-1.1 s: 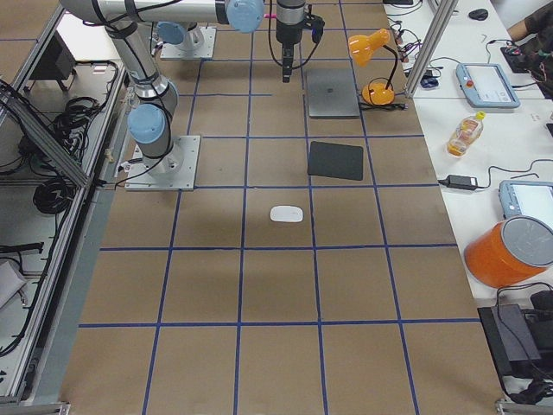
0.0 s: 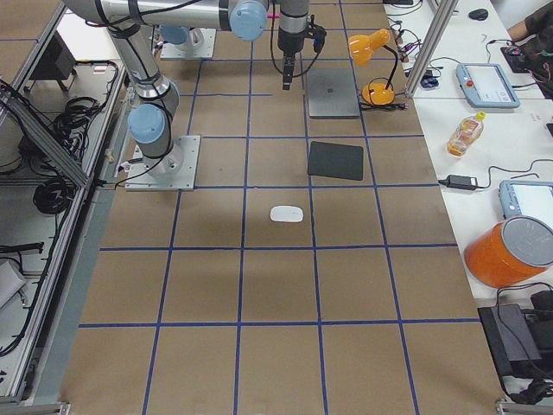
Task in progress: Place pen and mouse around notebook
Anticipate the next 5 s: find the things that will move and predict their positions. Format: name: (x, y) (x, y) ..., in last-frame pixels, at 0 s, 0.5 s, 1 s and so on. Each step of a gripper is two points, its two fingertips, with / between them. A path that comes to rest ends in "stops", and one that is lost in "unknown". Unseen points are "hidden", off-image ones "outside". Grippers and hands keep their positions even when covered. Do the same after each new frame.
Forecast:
pink pen: (276, 16) (276, 16) (276, 16) (276, 16) (276, 16) (278, 17) (281, 20) (284, 23) (285, 43) (284, 65) (283, 83)
left gripper: outside outside outside (284, 12)/(284, 7) (280, 16)/(280, 11) (279, 19)/(279, 15) (283, 22)/(282, 18) (287, 25)/(284, 22) (288, 44)/(285, 41) (288, 64)/(283, 62) (288, 82)/(280, 80)
right gripper: (286, 90)/(286, 83) (291, 124)/(291, 117) (296, 159)/(297, 151) (298, 189)/(299, 180) (292, 211)/(293, 200) (288, 223)/(289, 211) (288, 224)/(289, 210) (288, 225)/(289, 210) (288, 224)/(289, 209) (291, 222)/(291, 208) (295, 221)/(295, 206)

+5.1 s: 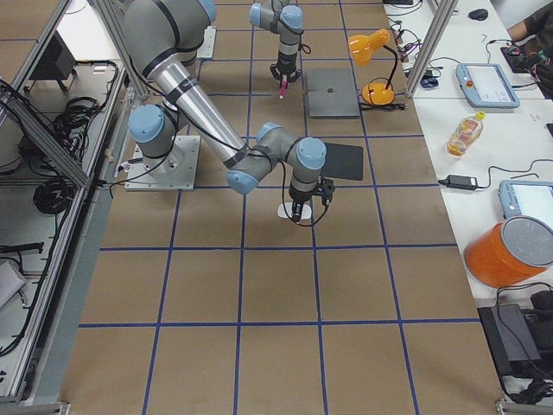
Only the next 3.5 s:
white computer mouse: (294, 211) (315, 187) (334, 165) (339, 161) stops
left gripper: (288, 86)/(280, 84) (290, 67)/(282, 59) (293, 51)/(283, 36) outside outside outside outside outside
right gripper: (296, 220)/(296, 206) (316, 195)/(317, 182) (335, 172)/(336, 160) (340, 168)/(340, 156) (344, 163)/(344, 151) (344, 153)/(344, 142) (323, 125)/(323, 115) (299, 94)/(300, 86)

